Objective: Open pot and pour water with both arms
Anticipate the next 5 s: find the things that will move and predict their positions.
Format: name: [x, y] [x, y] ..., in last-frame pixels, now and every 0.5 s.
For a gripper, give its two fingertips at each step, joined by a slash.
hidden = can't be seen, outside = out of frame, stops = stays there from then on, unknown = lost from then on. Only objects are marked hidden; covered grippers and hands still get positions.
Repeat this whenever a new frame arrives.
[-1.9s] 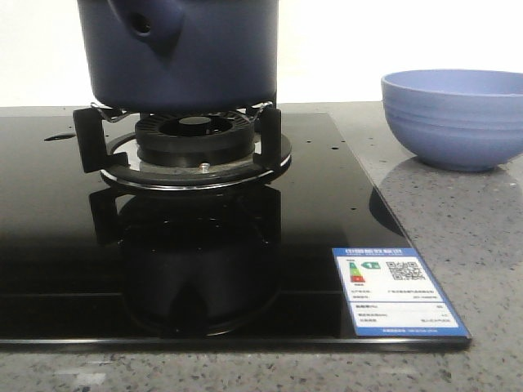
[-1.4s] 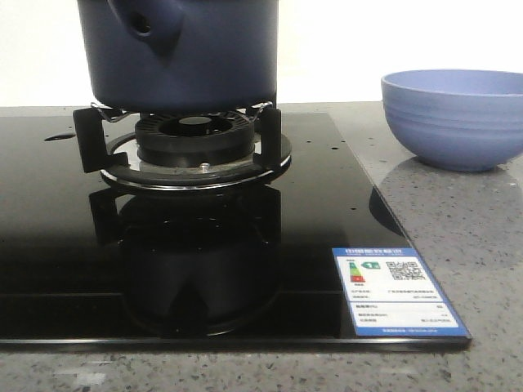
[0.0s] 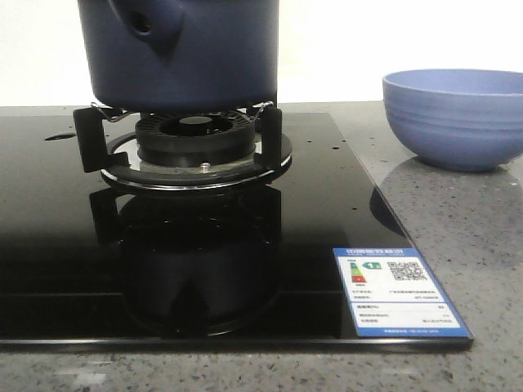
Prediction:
light blue bowl: [458, 119] [458, 119] [458, 119] [458, 119] [458, 119] [458, 119] [458, 119] [458, 119] [458, 119] [462, 100] hidden
black gripper: outside outside outside outside outside outside outside outside [508, 119]/[521, 122] [520, 97]/[521, 100] outside

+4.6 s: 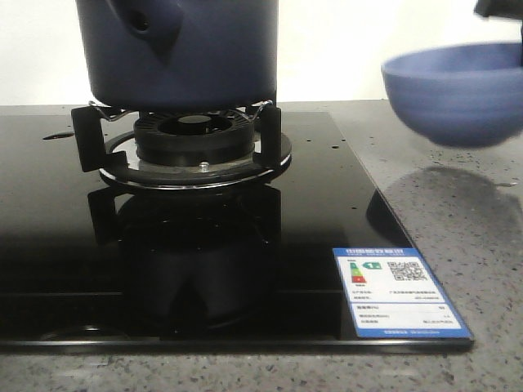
light blue bowl: [463, 95] hidden hidden hidden hidden hidden hidden hidden hidden hidden [425, 19]

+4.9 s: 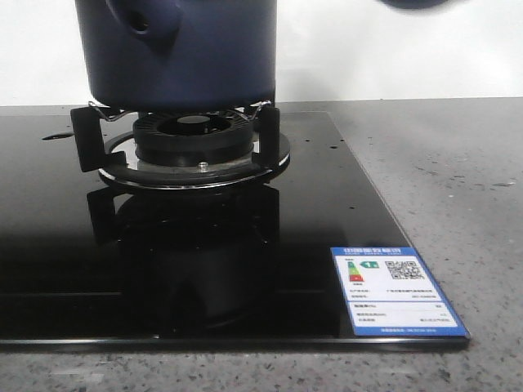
light blue bowl: [415, 0] [466, 93] [458, 111] [458, 118] stops
black gripper: outside [521, 95]/[521, 98] [514, 111]/[521, 114] [495, 96]/[521, 105] outside outside outside outside outside outside outside

